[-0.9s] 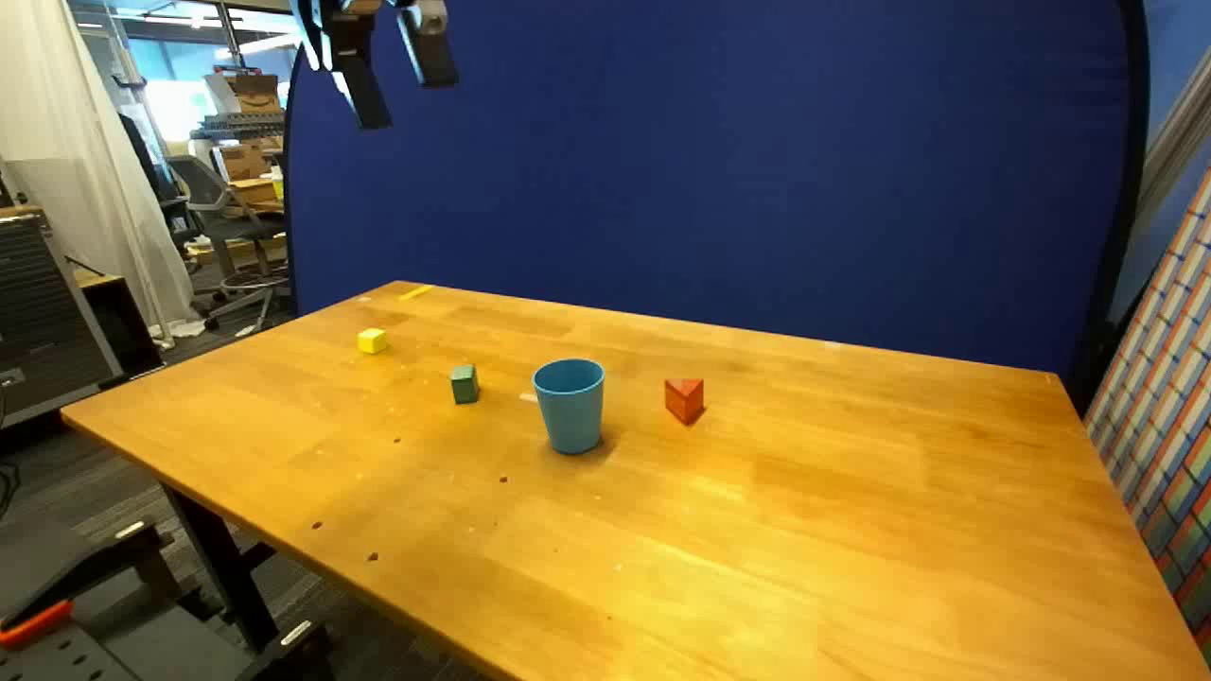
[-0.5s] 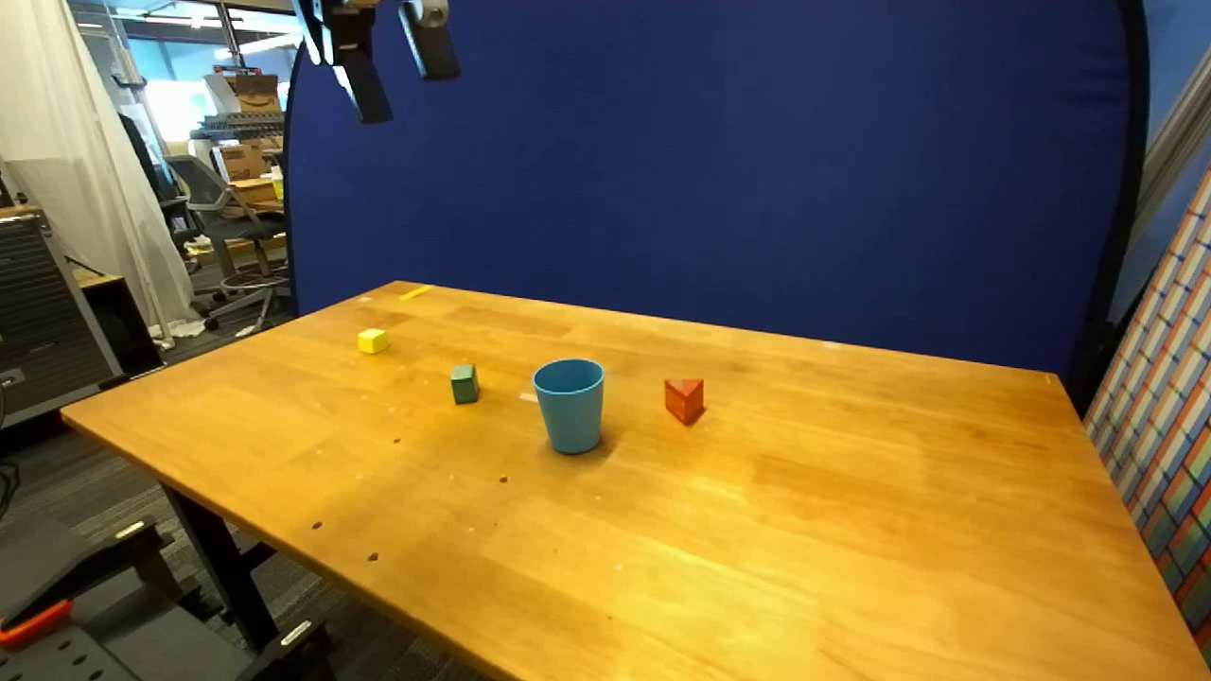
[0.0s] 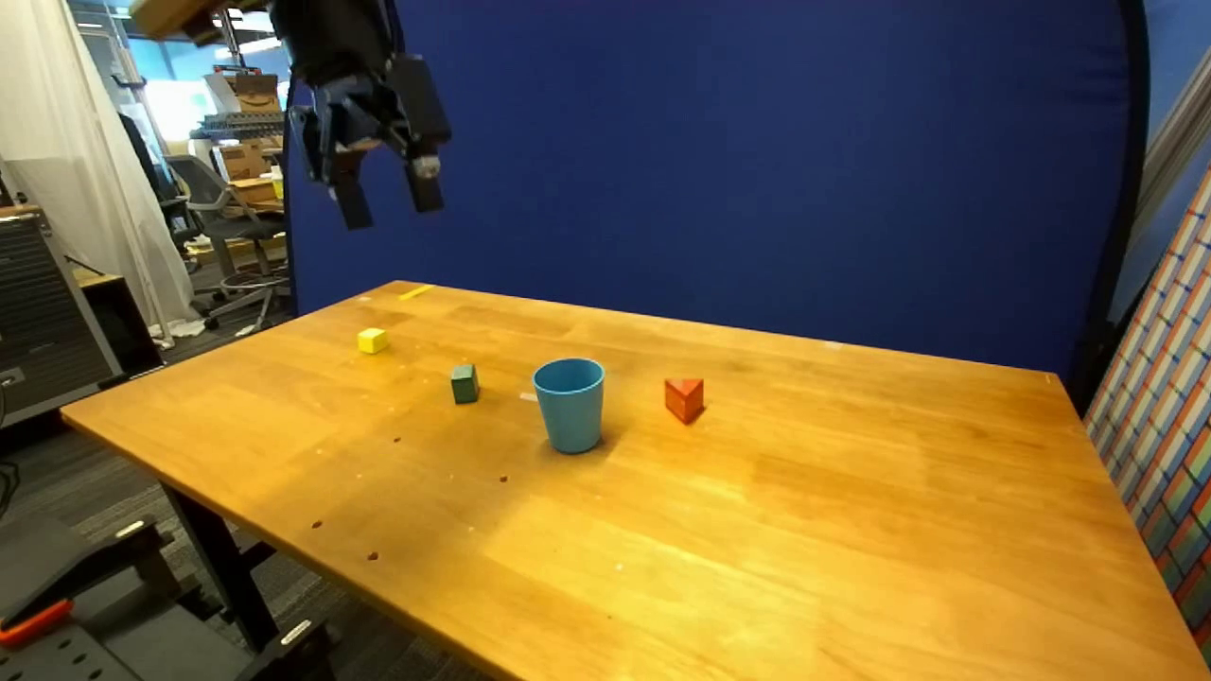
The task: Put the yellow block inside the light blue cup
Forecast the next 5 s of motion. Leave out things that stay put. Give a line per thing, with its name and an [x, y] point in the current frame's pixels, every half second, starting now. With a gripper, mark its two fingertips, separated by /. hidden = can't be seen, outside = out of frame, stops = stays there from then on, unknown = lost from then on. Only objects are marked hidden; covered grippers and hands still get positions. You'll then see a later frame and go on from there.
yellow block: [373, 340] [373, 340] [373, 340] [373, 340] [373, 340] [378, 340] [444, 332] [526, 311] [569, 302] [556, 333] hidden
gripper: [431, 214]/[365, 231] [384, 319]/[317, 326] [381, 355]/[318, 360] [388, 356]/[328, 361] [395, 346]/[338, 353] [392, 345]/[358, 350] [457, 343]/[429, 348] [552, 314]/[522, 320] [596, 310]/[563, 314] [576, 354]/[543, 355] [583, 357]/[524, 359]

